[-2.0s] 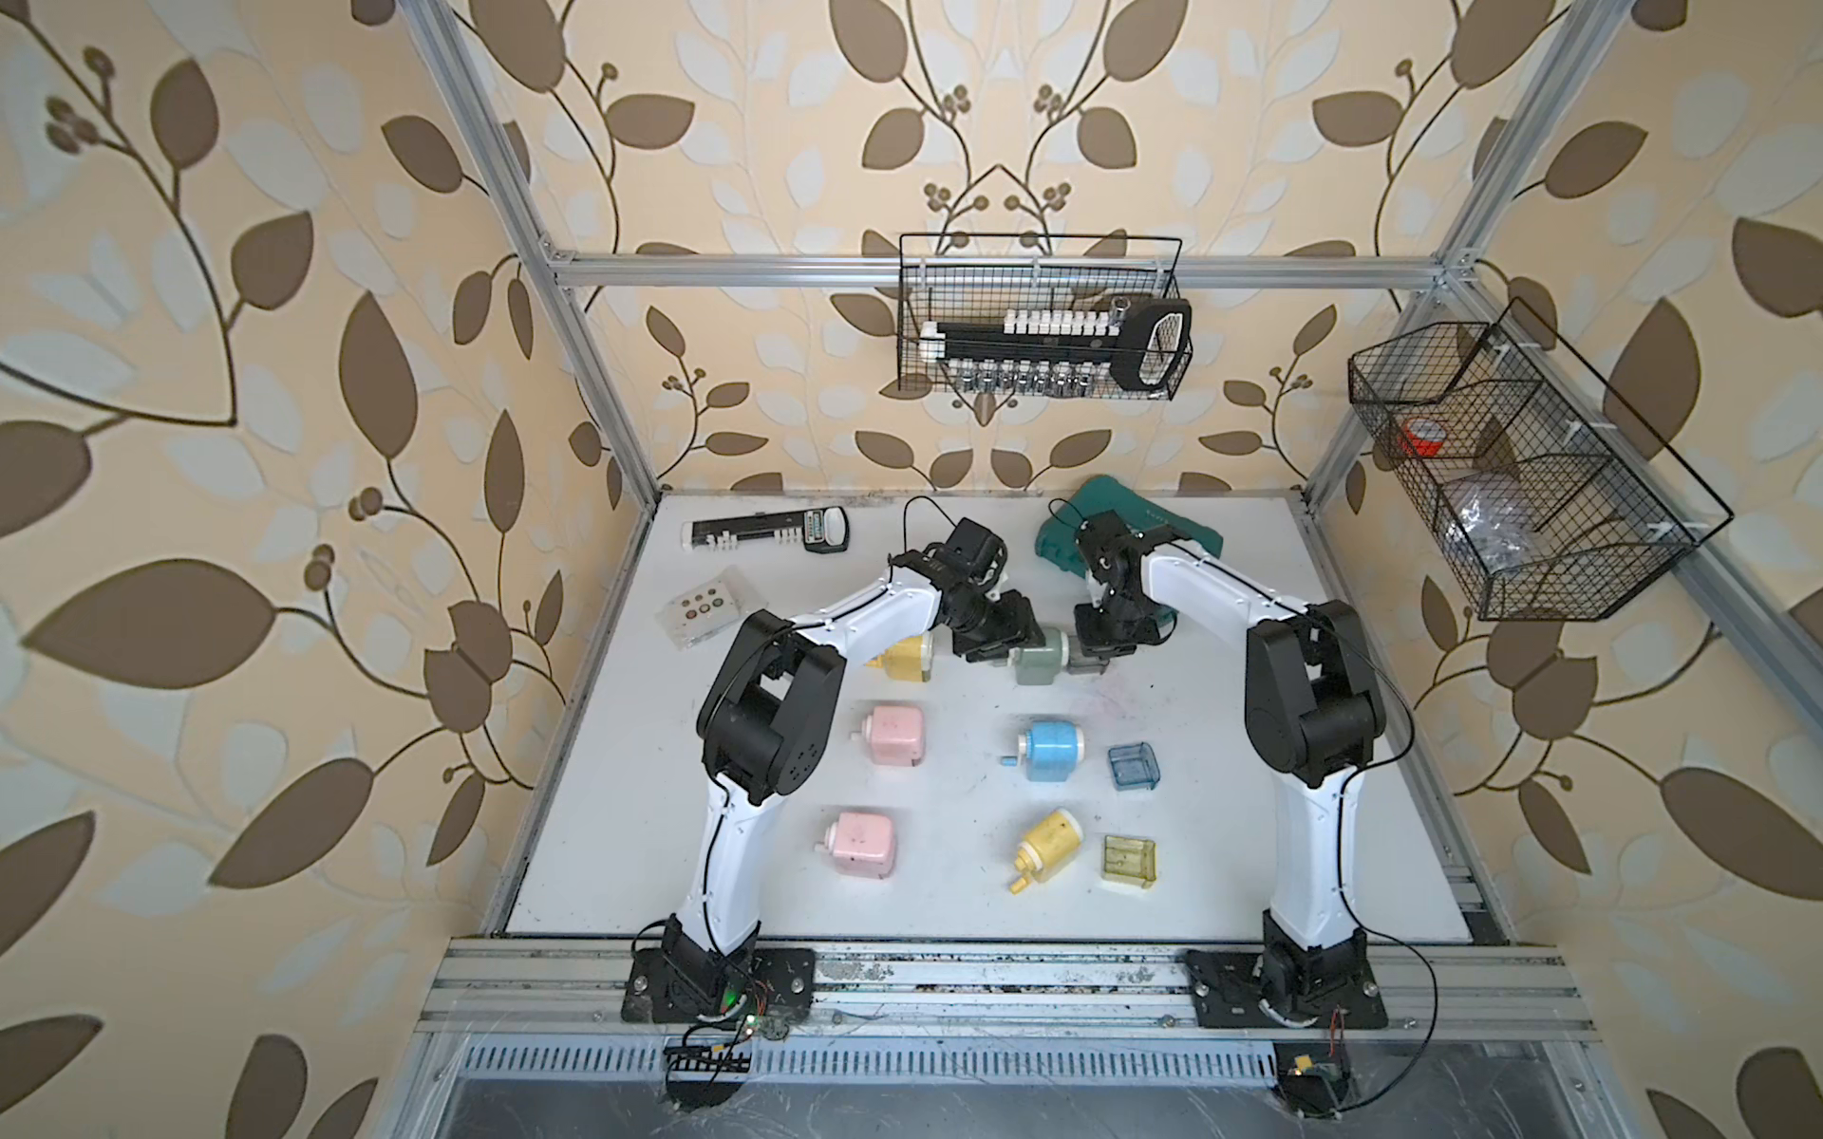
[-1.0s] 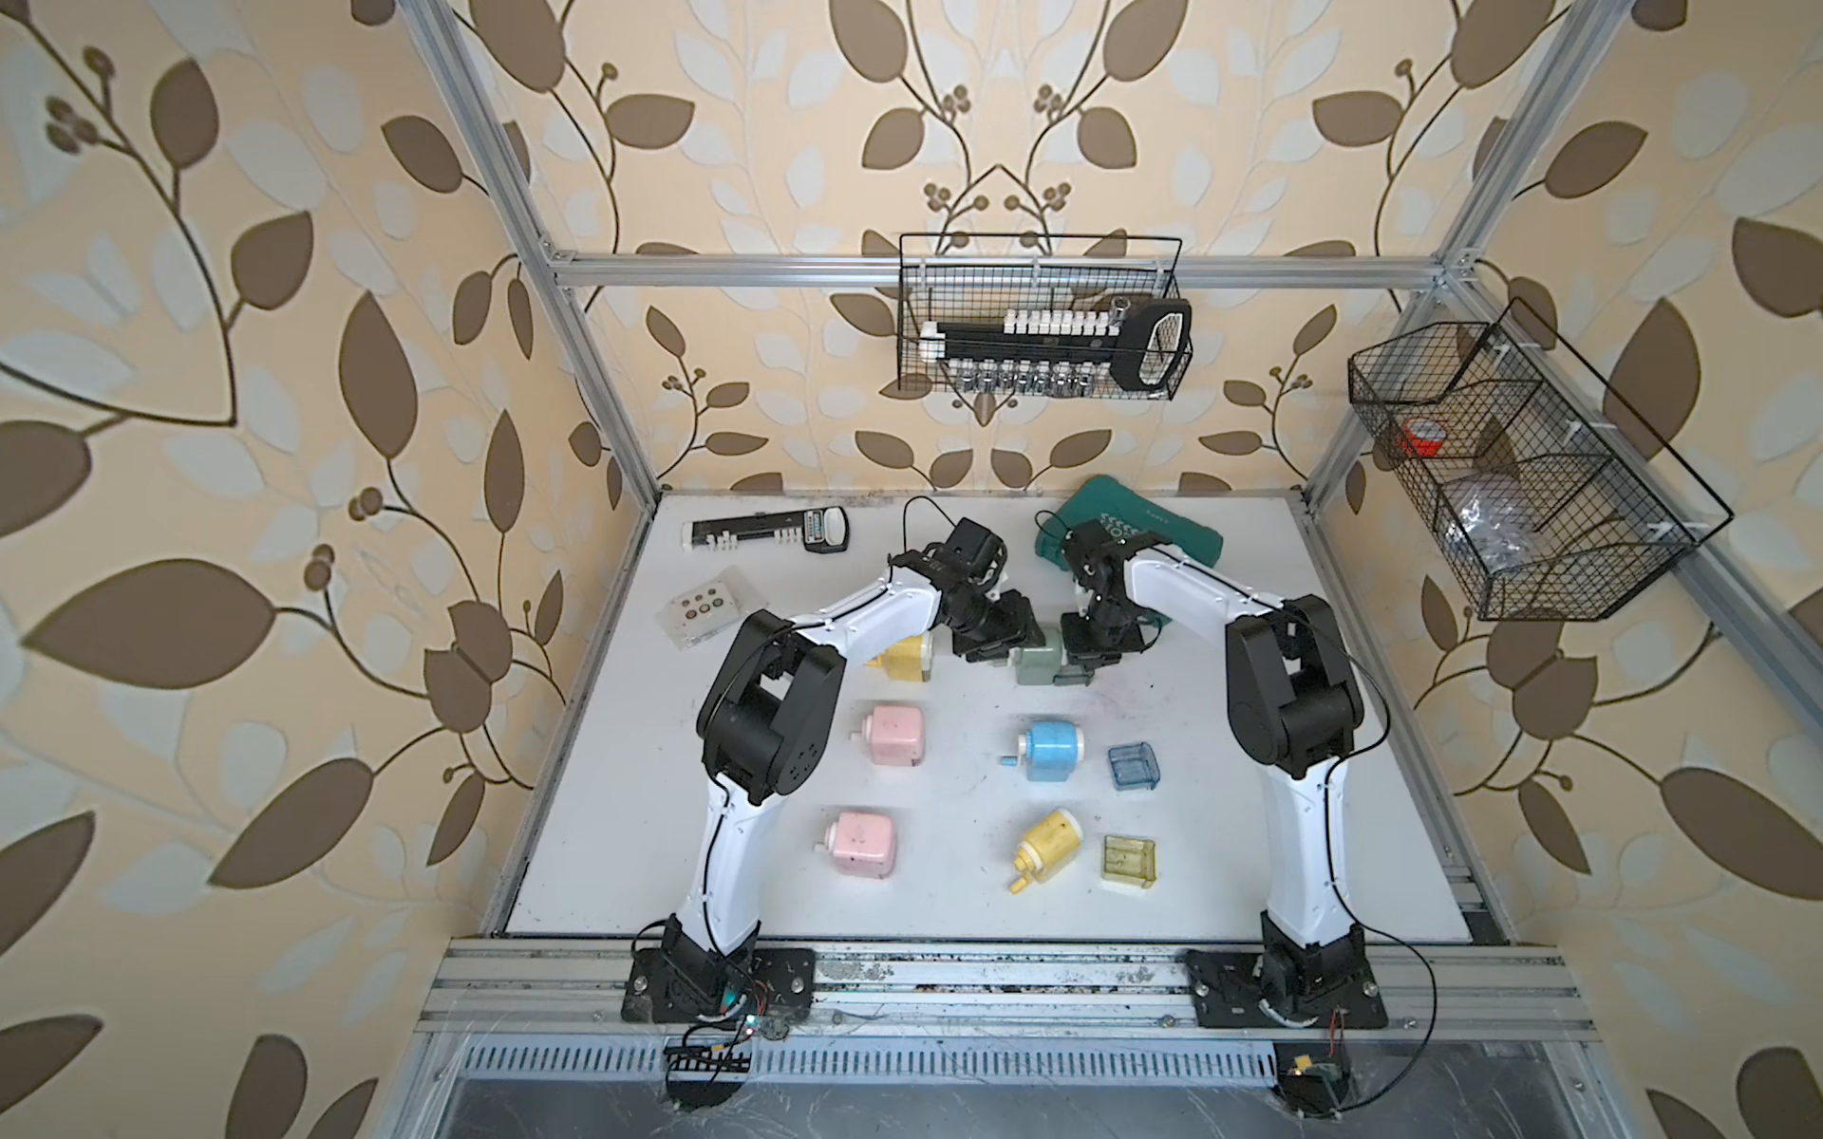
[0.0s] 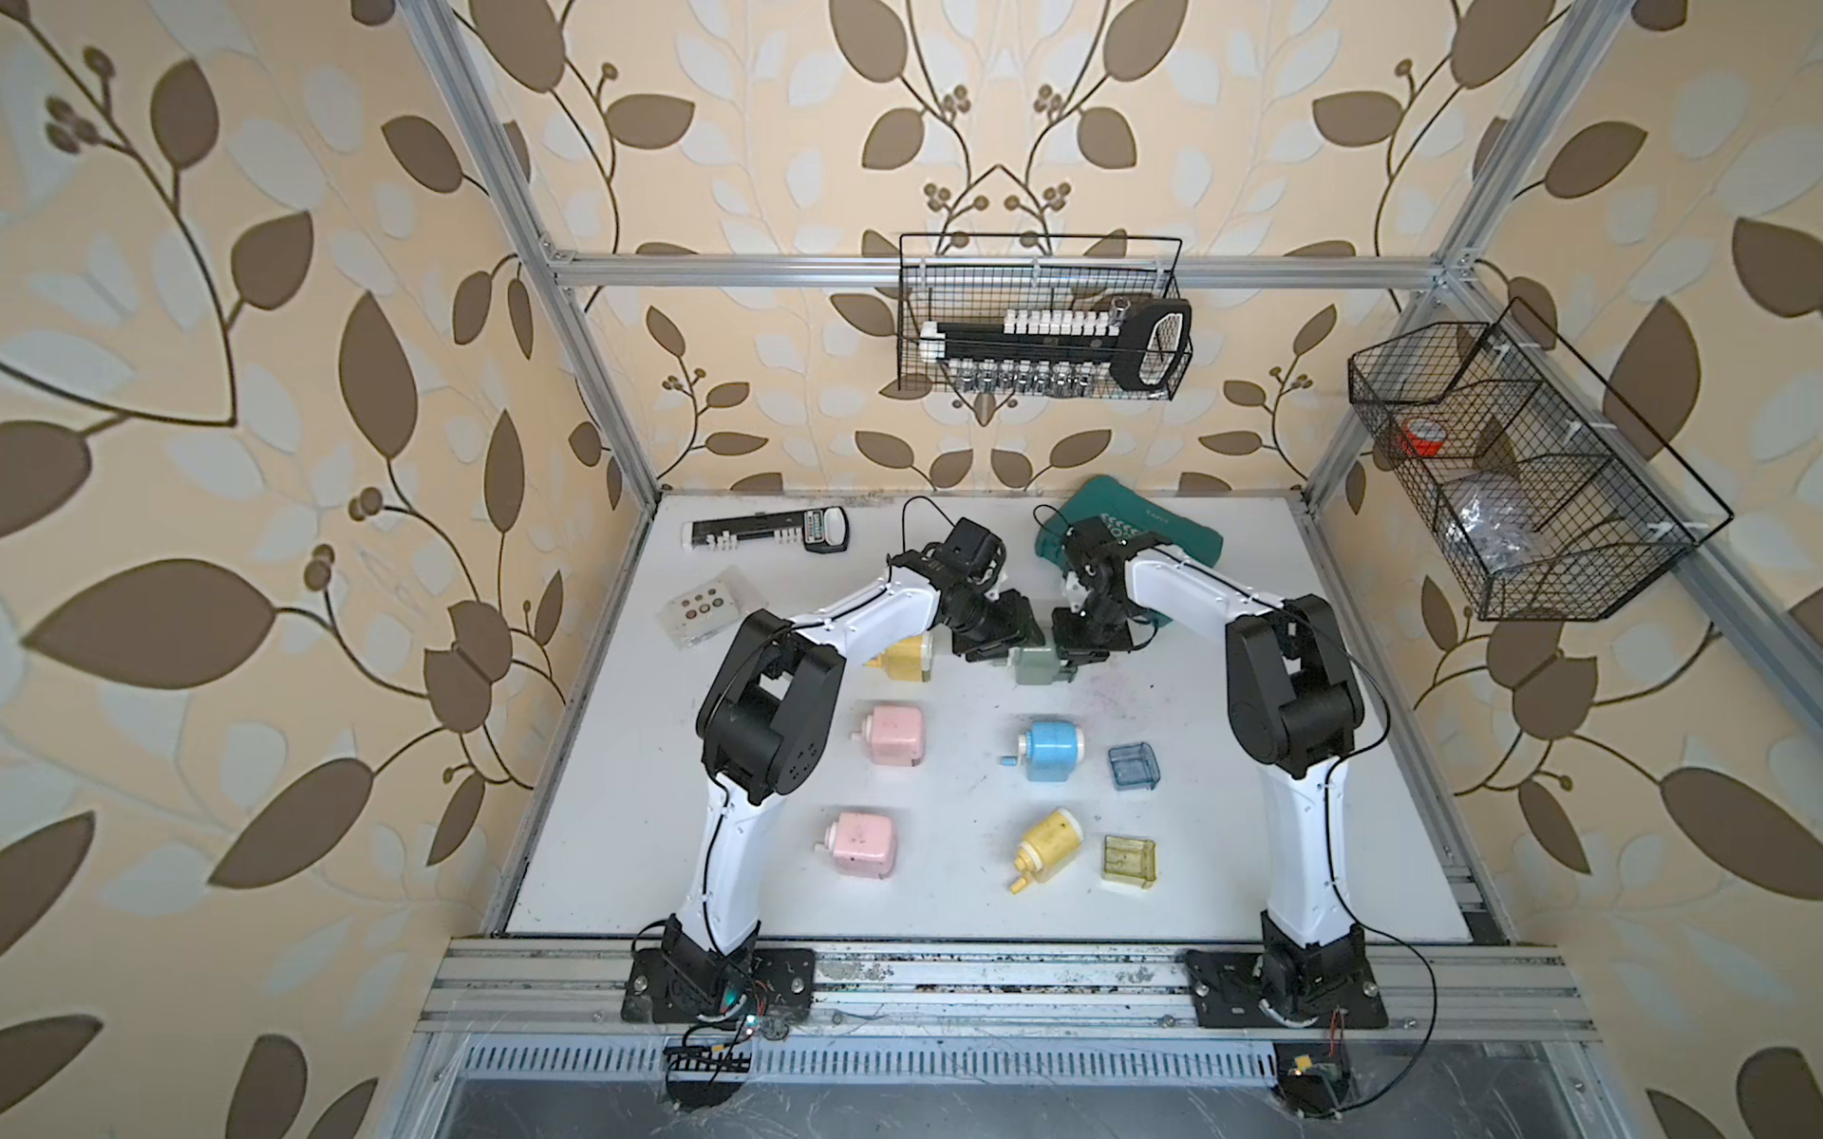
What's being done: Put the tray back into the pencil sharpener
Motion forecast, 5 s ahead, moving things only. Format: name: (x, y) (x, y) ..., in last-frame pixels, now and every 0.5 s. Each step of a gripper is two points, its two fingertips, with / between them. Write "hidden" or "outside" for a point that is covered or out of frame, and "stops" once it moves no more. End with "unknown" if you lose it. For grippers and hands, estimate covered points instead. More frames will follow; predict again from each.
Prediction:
robot's right gripper: (1070, 662)/(1070, 662) (1068, 658)/(1073, 658) (1078, 641)/(1086, 641) (1115, 641)/(1116, 641) (1101, 663)/(1102, 663) (1092, 660)/(1092, 660) (1077, 664)/(1077, 664) (1065, 660)/(1065, 660) (1061, 658)/(1061, 658) (1082, 649)/(1082, 649) (1100, 638)/(1108, 642)

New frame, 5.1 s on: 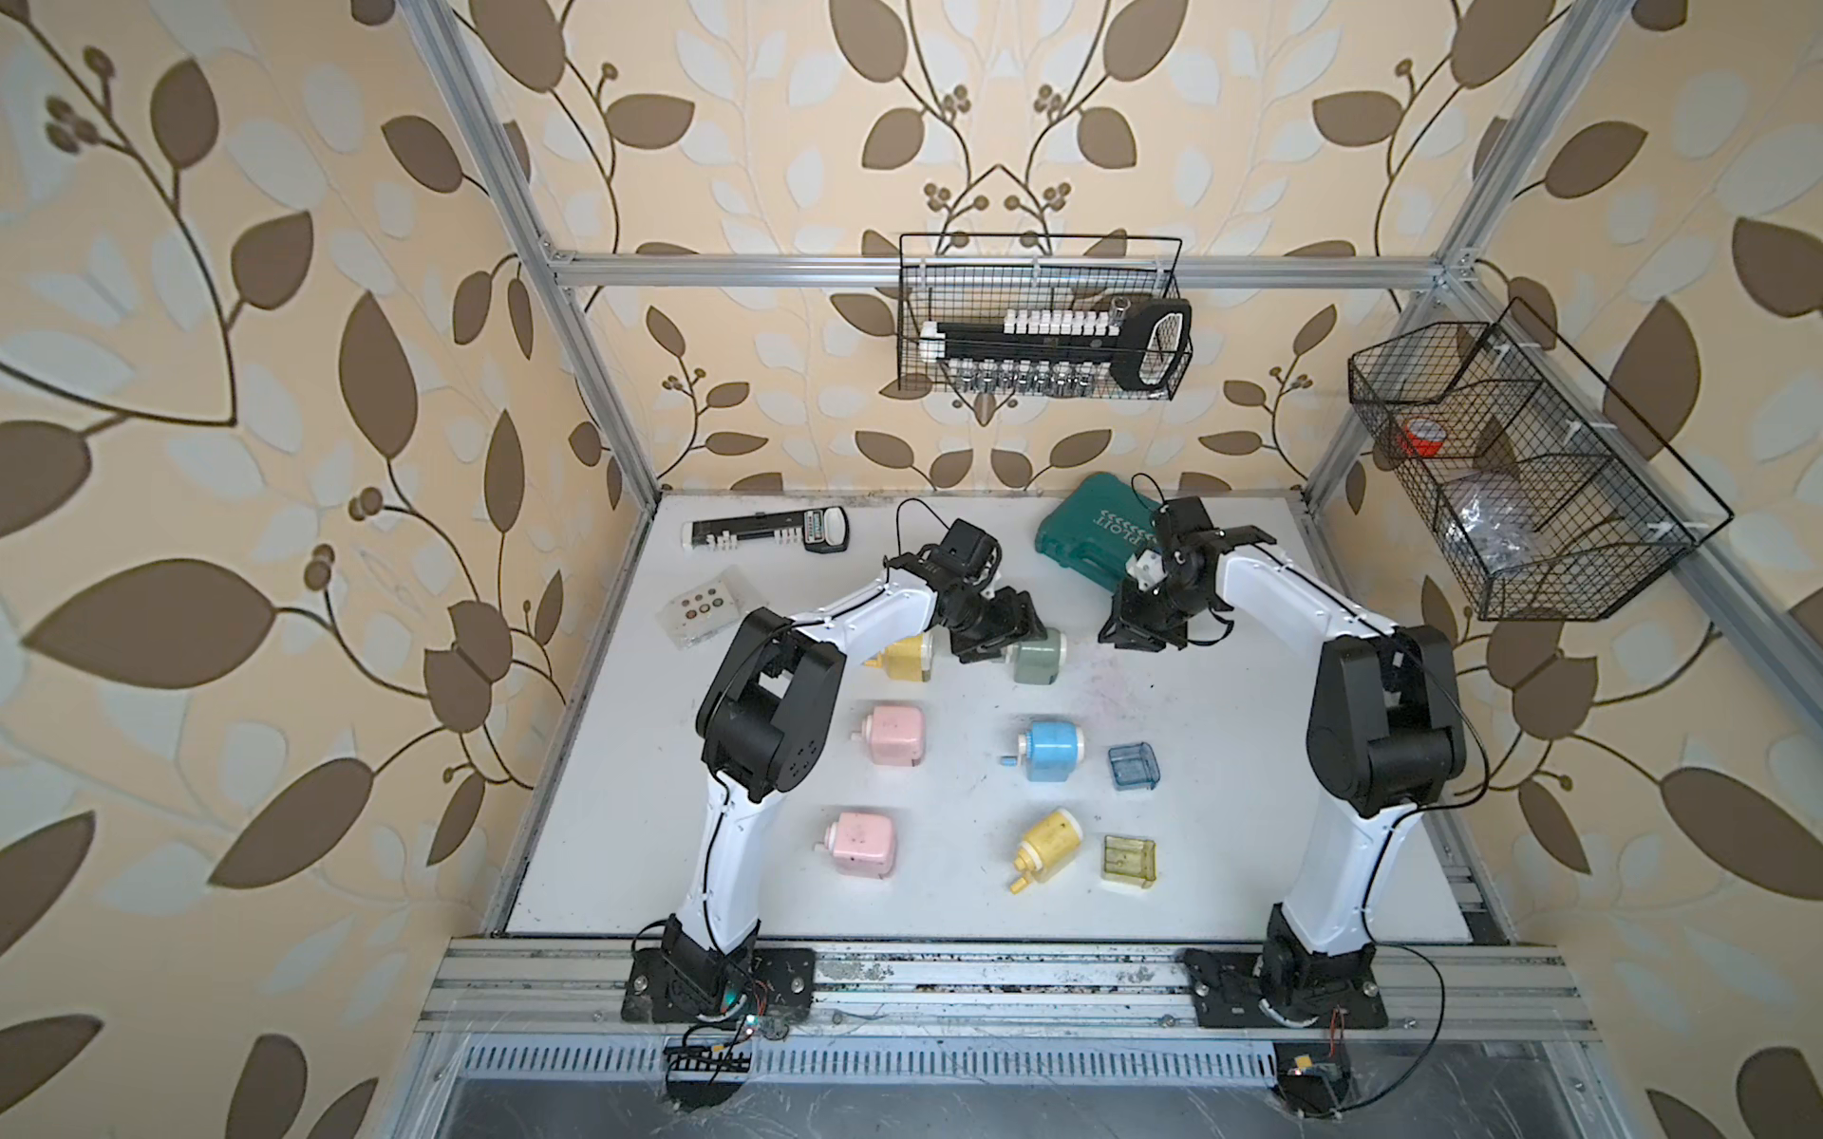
robot's left gripper: (1004, 652)/(1047, 635) (1006, 639)/(1050, 622) (988, 625)/(1034, 613) (967, 719)/(1017, 713) (963, 732)/(1012, 726) (960, 731)/(1008, 724) (963, 731)/(1010, 724) (966, 732)/(1013, 725) (997, 742)/(1046, 731) (1010, 752)/(1057, 738) (1015, 753)/(1059, 740)
robot's right gripper: (1102, 638)/(1113, 643) (1120, 655)/(1140, 662) (1141, 684)/(1161, 690) (1157, 726)/(1178, 730) (1144, 739)/(1167, 742) (1140, 755)/(1160, 756) (1141, 765)/(1151, 765) (1154, 764)/(1154, 764) (1163, 746)/(1163, 746) (1160, 749)/(1160, 749) (1132, 754)/(1132, 754)

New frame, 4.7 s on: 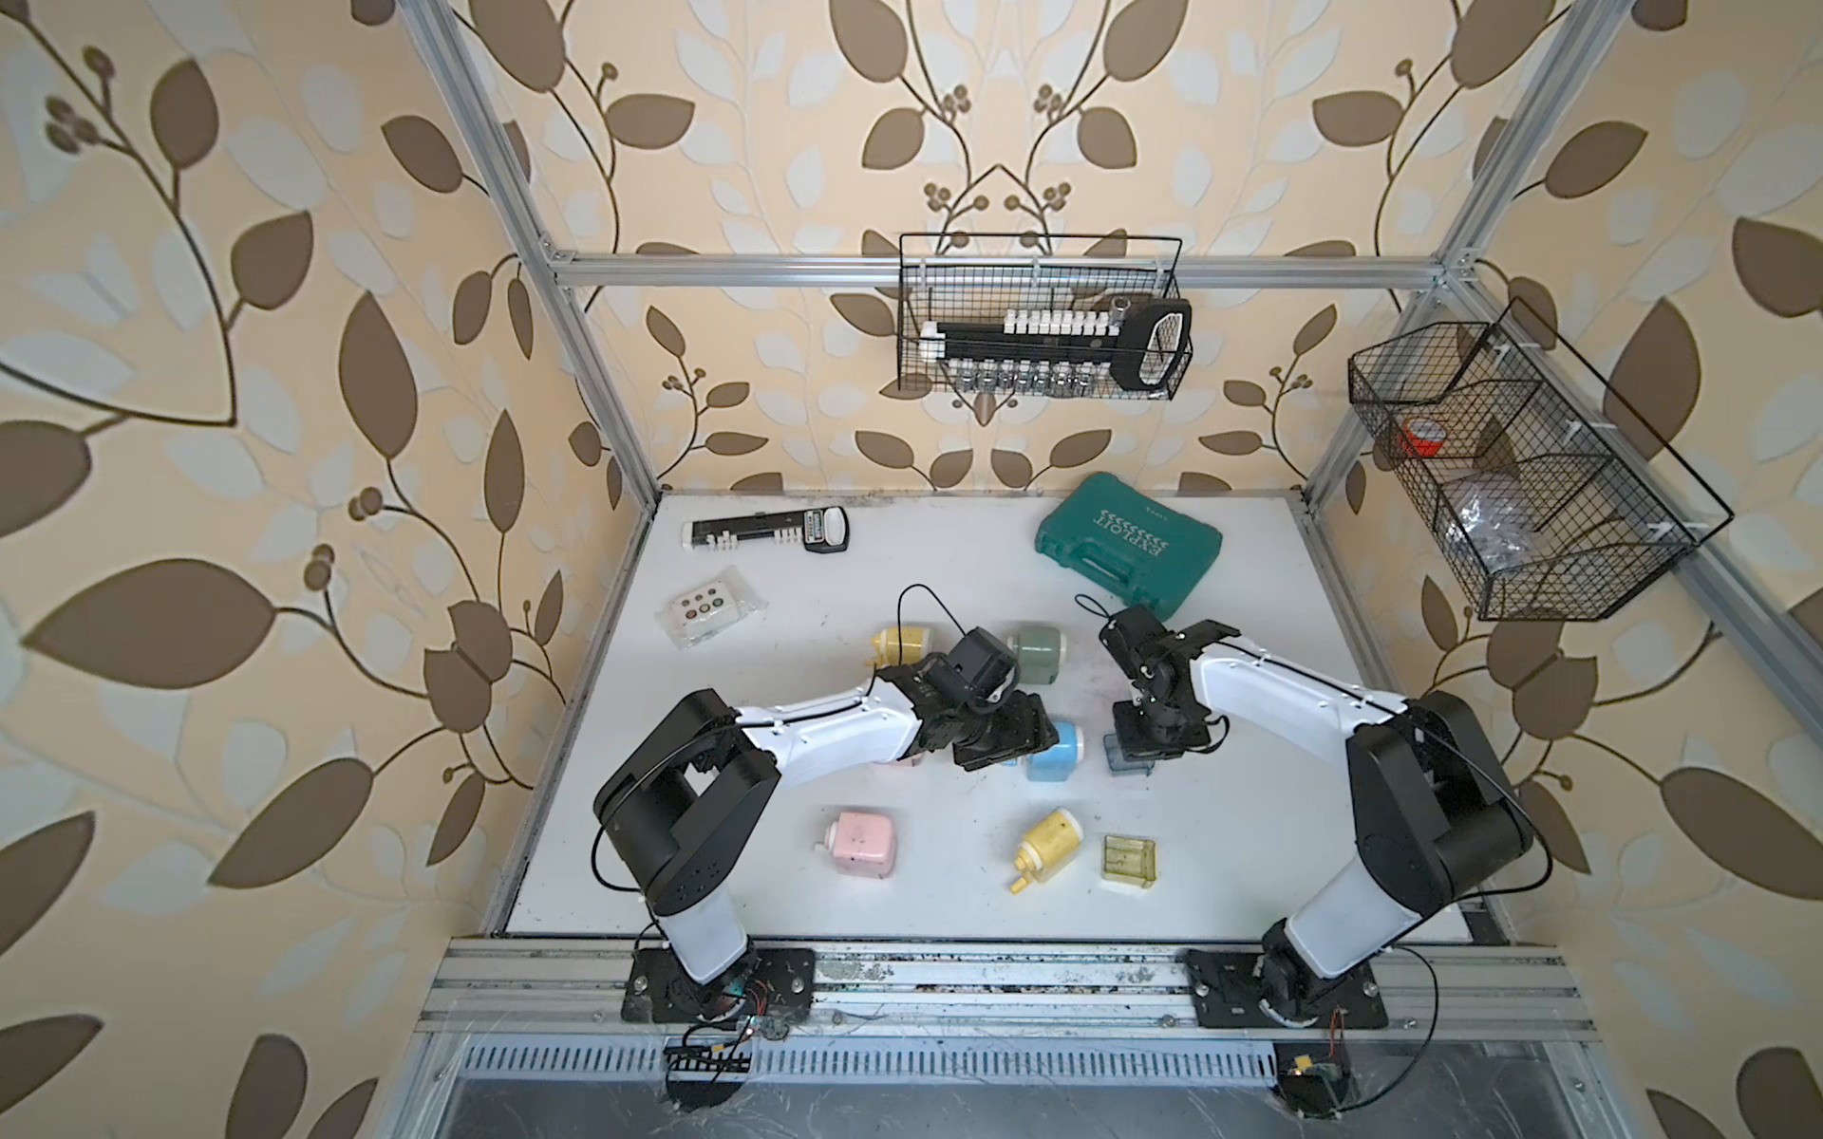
translucent blue tray: (1128, 752) (1106, 755) (1099, 755) (1095, 754) (1090, 752) (1080, 754) stops
robot's right gripper: (1149, 754)/(1149, 754) (1126, 756)/(1126, 756) (1119, 756)/(1119, 756) (1109, 752)/(1109, 752) (1104, 753)/(1104, 753) (1096, 754)/(1096, 754) (1089, 754)/(1089, 754) (1086, 748)/(1086, 748) (1086, 748)/(1089, 748) (1099, 735)/(1109, 735) (1117, 735)/(1117, 735)

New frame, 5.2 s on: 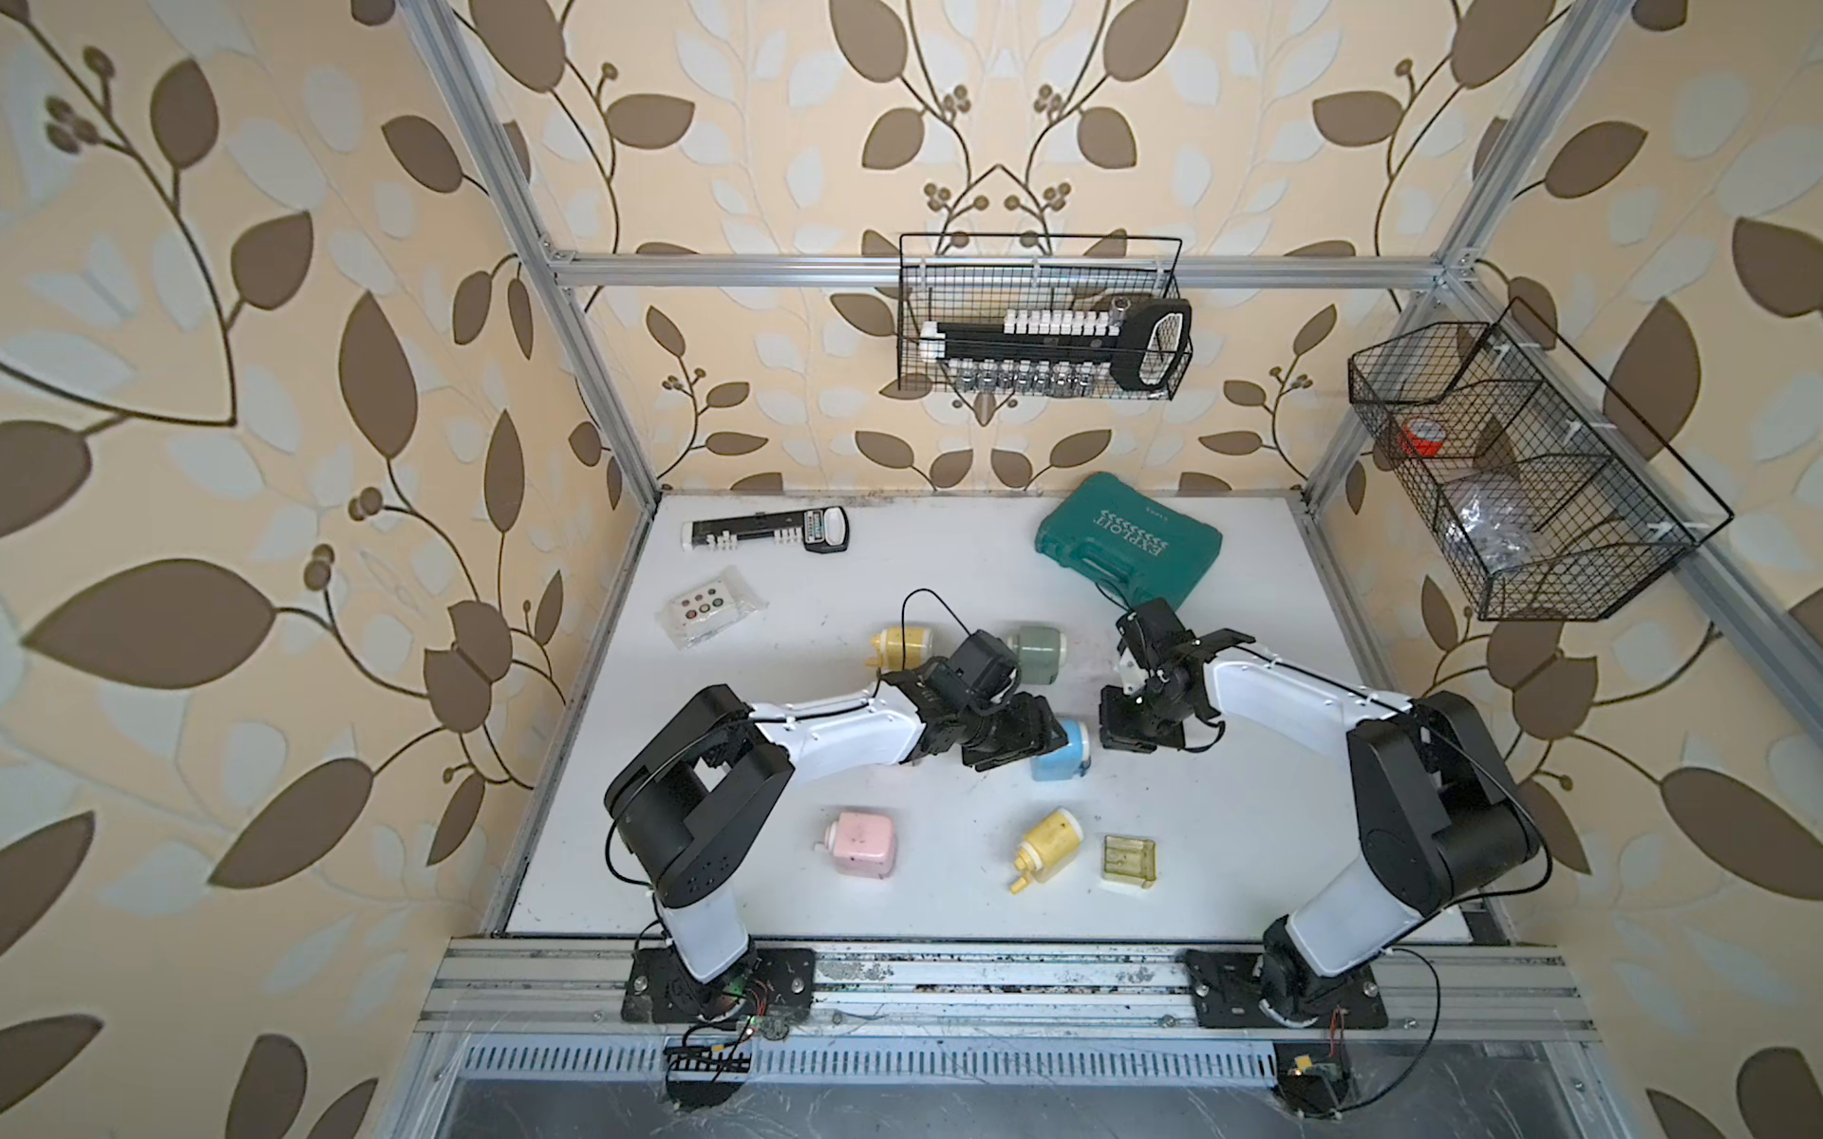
robot's left gripper: (1024, 753)/(1065, 741) (1024, 753)/(1065, 740) (1024, 753)/(1065, 740) (1024, 753)/(1066, 741) (1023, 753)/(1066, 741) (1019, 755)/(1065, 742) (1013, 756)/(1064, 743) (1003, 732)/(1057, 722) (943, 779)/(996, 762) (981, 856)/(1033, 829) (1001, 872)/(1051, 832)
robot's right gripper: (1107, 744)/(1107, 744) (1089, 751)/(1089, 751) (1082, 751)/(1083, 752) (1084, 747)/(1084, 747) (1080, 751)/(1080, 751) (1090, 750)/(1090, 750) (1107, 749)/(1112, 750) (1118, 745)/(1129, 748) (1144, 754)/(1164, 759) (1162, 782)/(1187, 790) (1160, 785)/(1185, 792)

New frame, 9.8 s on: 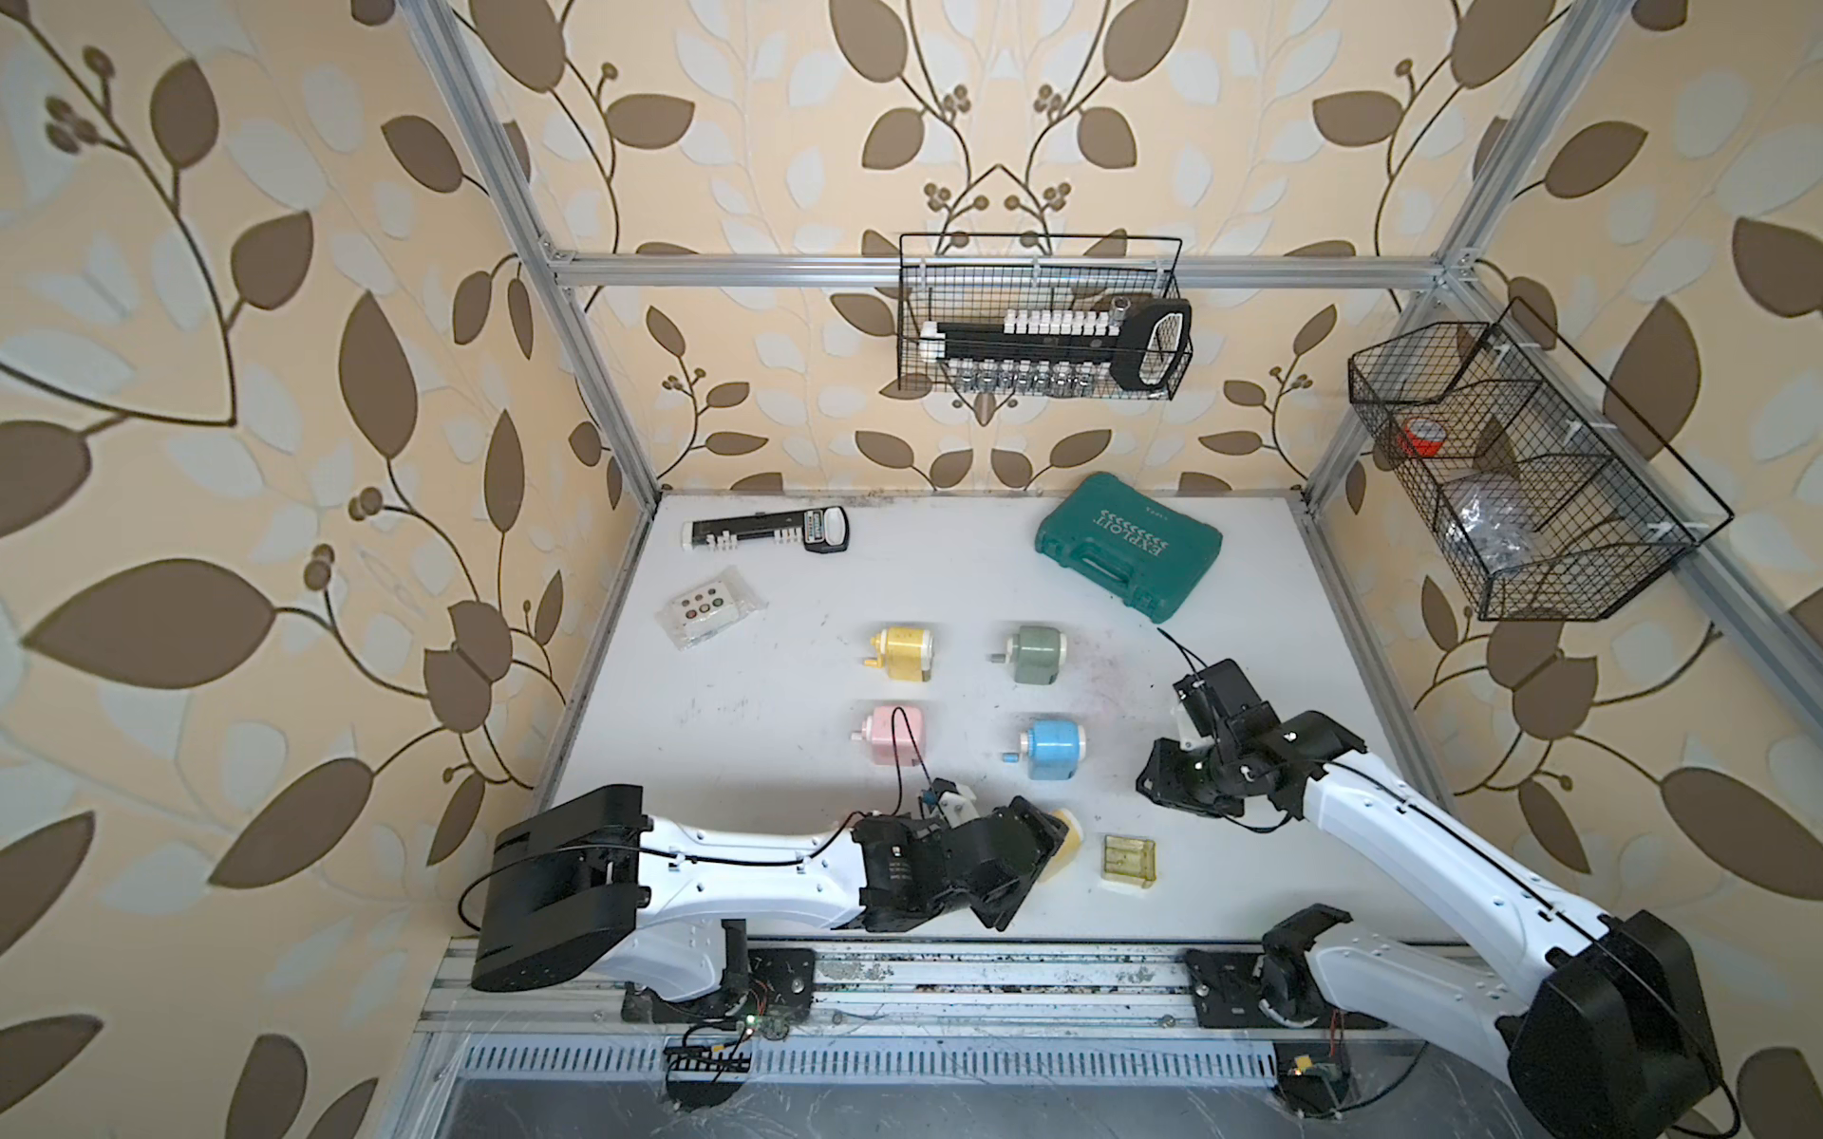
robot's left gripper: (1028, 879)/(1063, 827) (1022, 864)/(1054, 814) (1020, 860)/(1051, 811) (1014, 848)/(1044, 799) (1011, 845)/(1041, 796) (1007, 854)/(1050, 808) (988, 808)/(1051, 808) (984, 822)/(1044, 832) (990, 833)/(1043, 835) stops
robot's right gripper: (1141, 787)/(1164, 792) (1140, 787)/(1164, 793) (1140, 787)/(1164, 793) (1139, 788)/(1163, 794) (1138, 788)/(1161, 794) (1141, 789)/(1164, 794) (1145, 800)/(1169, 805) (1139, 822)/(1164, 825) stops

